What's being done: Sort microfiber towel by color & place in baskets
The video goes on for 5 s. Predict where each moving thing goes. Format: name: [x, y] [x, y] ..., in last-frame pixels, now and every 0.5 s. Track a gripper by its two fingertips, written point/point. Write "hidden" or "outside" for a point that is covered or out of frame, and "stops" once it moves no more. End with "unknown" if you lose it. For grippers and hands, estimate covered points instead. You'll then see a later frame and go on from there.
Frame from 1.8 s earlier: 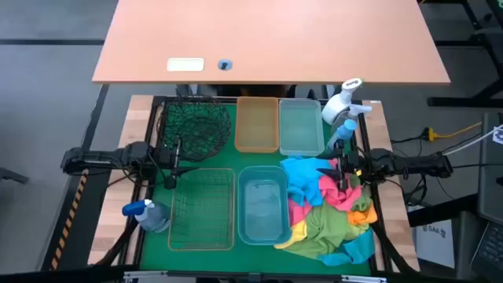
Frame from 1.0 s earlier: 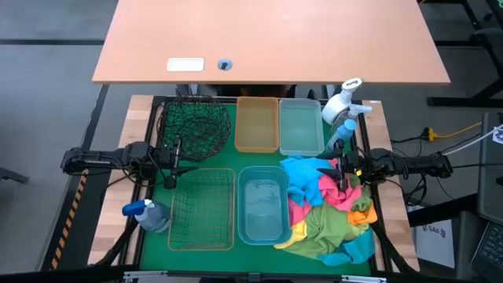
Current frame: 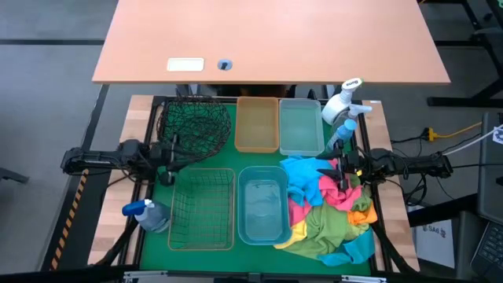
blue microfiber towel: [307, 177] [307, 177] [307, 177] [307, 177] [307, 177] [307, 177] [307, 177] [308, 177] [309, 176] [310, 173] [312, 139]
robot's left gripper: [195, 153]/[194, 161] [193, 136]/[193, 144] [241, 129]/[242, 137] [279, 141]/[280, 149] [300, 159]/[301, 165] [296, 166]/[297, 172] [296, 171]/[297, 177] [297, 172]/[297, 172] [305, 167]/[305, 167] [319, 146]/[319, 146] [321, 104]/[321, 104]
robot's right gripper: [317, 170]/[316, 159] [317, 170]/[316, 159] [318, 170]/[316, 160] [317, 170]/[316, 160] [318, 169]/[317, 159] [319, 169]/[317, 158] [319, 169]/[317, 158] [319, 169]/[318, 158] [323, 169]/[320, 158] [330, 173]/[325, 162] [330, 173]/[326, 162]

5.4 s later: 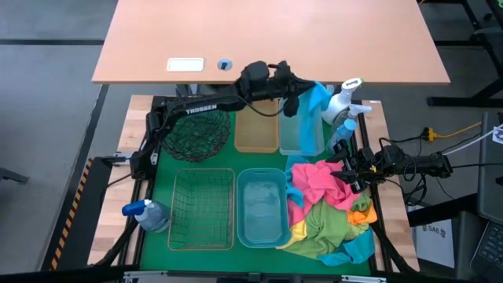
blue microfiber towel: [313, 112] [294, 120] [295, 125] [297, 130] stops
pink microfiber towel: [329, 184] [329, 184] [329, 184] [329, 184] [329, 184] [329, 184] [329, 184] [329, 184] [329, 184] [329, 183] [312, 161]
robot's left gripper: [314, 85]/[314, 85] [298, 99]/[298, 99] [307, 97]/[308, 99] [312, 107]/[314, 112] [311, 163]/[309, 168] [313, 180]/[312, 186] [314, 177]/[313, 183] [318, 178]/[317, 184] [318, 178]/[318, 179] [319, 171]/[319, 171] [309, 139]/[309, 139]

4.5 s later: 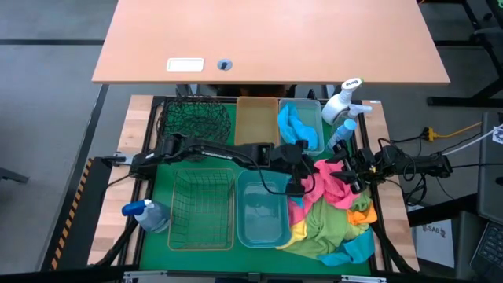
pink microfiber towel: [329, 183] [312, 161] [289, 132] [266, 112] [248, 112] [254, 122] [259, 128] stops
robot's left gripper: [319, 171]/[319, 171] [309, 139]/[309, 139] [290, 93]/[290, 93] [265, 75]/[265, 75] [253, 86]/[253, 86] [264, 105]/[264, 105] [259, 95]/[261, 99] [259, 94]/[260, 100] [246, 112]/[246, 119] [227, 127]/[227, 134] [224, 137]/[224, 144]
robot's right gripper: [330, 174]/[325, 162] [333, 172]/[327, 161] [332, 173]/[327, 161] [332, 173]/[327, 161] [332, 173]/[327, 161] [331, 170]/[327, 159] [331, 170]/[327, 159] [332, 166]/[327, 154] [317, 169]/[315, 159] [315, 172]/[317, 166] [311, 180]/[316, 175]

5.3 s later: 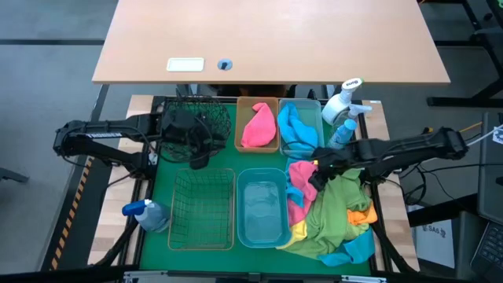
pink microfiber towel: [302, 189] [301, 174] [293, 156] [276, 134] [262, 116] [261, 121] [261, 124] [263, 128] stops
robot's right gripper: [309, 182]/[313, 178] [304, 170]/[304, 169] [306, 123]/[306, 123] [278, 102]/[278, 102] [265, 101]/[265, 101] [261, 106]/[263, 103] [263, 106]/[269, 98] [267, 124]/[273, 119] [250, 121]/[252, 115] [264, 132]/[271, 129] [257, 125]/[263, 124]

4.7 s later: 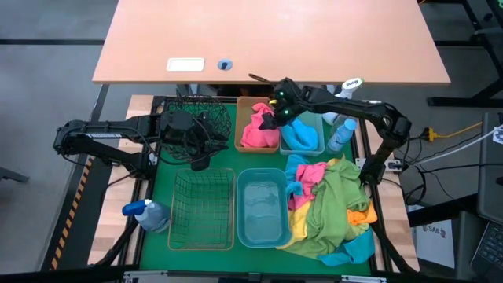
blue microfiber towel: [294, 175] [294, 175] [294, 175] [294, 175] [294, 175] [294, 175] [294, 175] [292, 172] [288, 164] [283, 157] [304, 117]
pink microfiber towel: [307, 183] [307, 183] [307, 183] [307, 183] [307, 183] [307, 183] [307, 183] [306, 182] [305, 180] [303, 178] [299, 175]
robot's right gripper: [259, 129]/[266, 127] [253, 115]/[259, 112] [272, 111]/[281, 107] [292, 145]/[297, 135] [298, 180]/[298, 166] [295, 189]/[294, 174] [297, 193]/[296, 179] [295, 190]/[294, 180] [296, 179]/[296, 178] [294, 132]/[294, 131] [321, 82]/[321, 81]

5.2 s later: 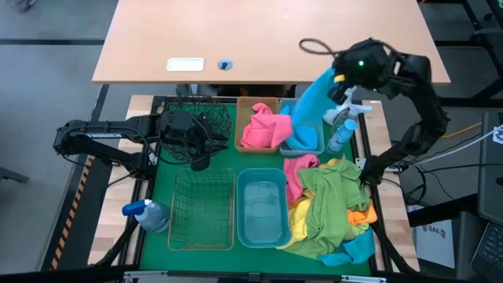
blue microfiber towel: [313, 101] [299, 109] [295, 118] [299, 121] [301, 122] [301, 123] stops
robot's right gripper: [337, 68]/[337, 68] [310, 84]/[311, 84] [300, 108]/[300, 107] [332, 99]/[332, 98] [311, 115]/[311, 114] [295, 123]/[295, 123] [294, 124]/[297, 120] [295, 118]/[302, 110] [301, 125]/[307, 117] [292, 118]/[298, 111] [297, 118]/[304, 112]

